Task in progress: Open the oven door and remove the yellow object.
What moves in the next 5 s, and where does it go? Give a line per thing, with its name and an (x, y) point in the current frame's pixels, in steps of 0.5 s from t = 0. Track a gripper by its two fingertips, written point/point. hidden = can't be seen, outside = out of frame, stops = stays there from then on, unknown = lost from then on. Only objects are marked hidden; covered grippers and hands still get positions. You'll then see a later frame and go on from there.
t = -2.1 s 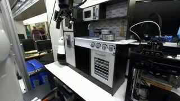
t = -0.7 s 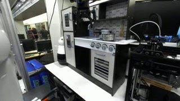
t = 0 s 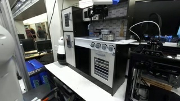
black robot gripper: (91, 21)/(103, 22) (88, 17)/(99, 18) (86, 13)/(95, 14) (85, 12)/(94, 13) (89, 12)/(96, 12) (89, 13)/(96, 13) (90, 15)/(95, 14) (89, 15)/(94, 14) (89, 15)/(94, 14) (87, 13)/(92, 12) (84, 12)/(89, 10)

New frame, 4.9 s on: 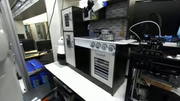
white toy microwave oven door: (88, 13) (87, 13) (87, 13) (87, 13) (87, 13) (87, 13) (87, 13) (87, 13) (85, 13) (82, 13) (79, 13)
black robot gripper: (84, 13)/(89, 11) (80, 9)/(84, 9) (78, 6)/(82, 7) (81, 5)/(85, 7) (87, 5)/(91, 6) (90, 8)/(93, 9) (88, 11)/(90, 12) (85, 11)/(88, 12) (83, 9)/(86, 10) (77, 7)/(80, 9) (70, 8)/(76, 9)

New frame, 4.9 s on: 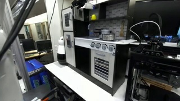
black robot gripper: (71, 7)/(77, 9) (64, 9)/(71, 11) (63, 9)/(70, 10) (66, 11)/(73, 12) (71, 14)/(77, 15) (78, 17)/(85, 16) (82, 19)/(90, 15) (85, 18)/(93, 13) (87, 17)/(95, 12) (88, 17)/(96, 12) (88, 17)/(97, 12)

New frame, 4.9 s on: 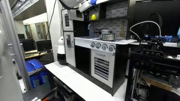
black robot gripper: (88, 17)/(96, 12) (90, 18)/(98, 13) (89, 18)/(97, 12) (89, 15)/(96, 10) (90, 15)/(96, 11) (90, 15)/(96, 11) (91, 15)/(96, 12) (92, 17)/(98, 14) (92, 18)/(98, 15) stops

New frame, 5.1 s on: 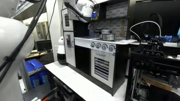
black robot gripper: (93, 17)/(99, 15) (94, 16)/(99, 13) (94, 16)/(99, 13) (94, 17)/(99, 14) (94, 18)/(99, 15) (94, 18)/(100, 16) (94, 18)/(100, 16) (94, 17)/(99, 15) (92, 15)/(97, 13) stops

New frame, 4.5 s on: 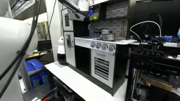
black robot gripper: (89, 15)/(95, 12) (91, 15)/(96, 13) (92, 16)/(97, 13) (93, 16)/(98, 13) (93, 14)/(98, 11) (93, 13)/(98, 9) (93, 14)/(99, 10) (94, 16)/(100, 12) (94, 15)/(100, 11) stops

